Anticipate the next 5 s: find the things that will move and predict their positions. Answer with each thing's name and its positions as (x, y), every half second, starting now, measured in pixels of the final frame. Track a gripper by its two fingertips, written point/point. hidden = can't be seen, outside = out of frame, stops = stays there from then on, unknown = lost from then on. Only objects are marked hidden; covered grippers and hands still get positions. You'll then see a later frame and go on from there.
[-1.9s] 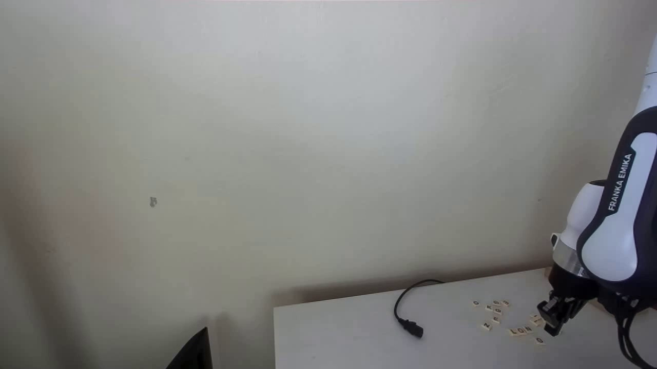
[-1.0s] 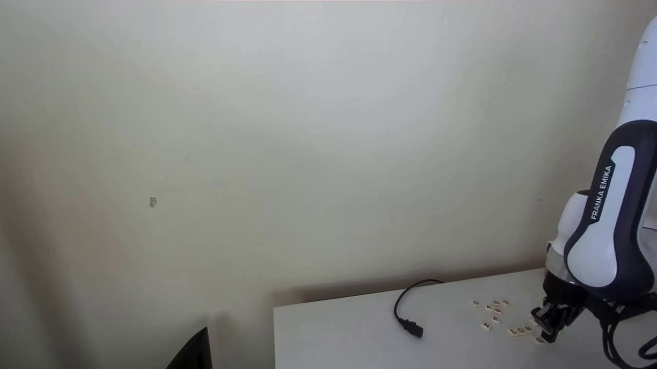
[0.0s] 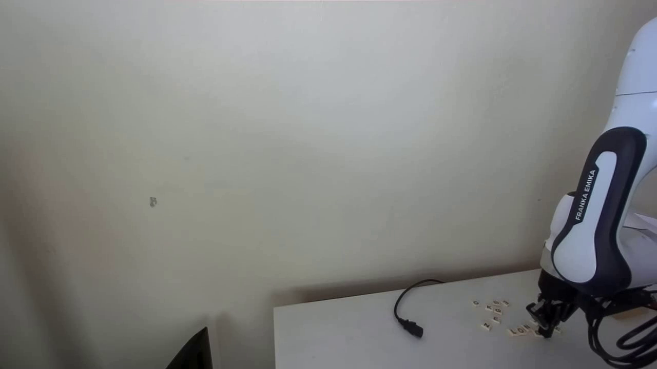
gripper: (544, 335)/(544, 335) (549, 332)/(549, 332) (544, 328)/(544, 328) (540, 326)/(539, 326) (538, 326)/(537, 326) (537, 327)/(537, 327) (537, 327)/(537, 327) (538, 327)/(538, 327) (537, 324)/(537, 324) (530, 325)/(529, 325) (533, 329)/(533, 329)

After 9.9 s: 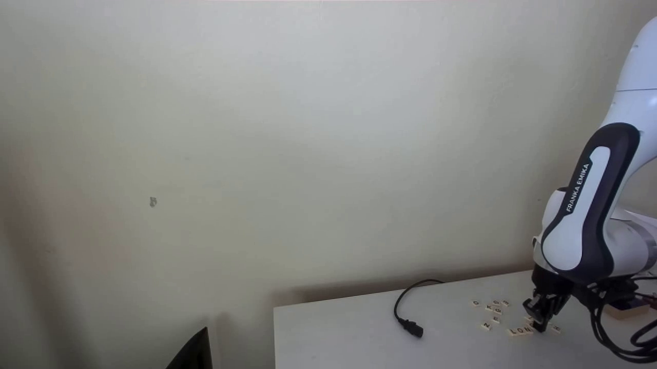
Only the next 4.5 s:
gripper: (539, 330)/(539, 330) (541, 331)/(540, 331) (539, 332)/(539, 332) (538, 332)/(538, 332) (539, 327)/(539, 327) (536, 321)/(536, 321) (526, 321)/(526, 321) (532, 317)/(520, 322) (540, 308)/(514, 316) (545, 307)/(517, 315)

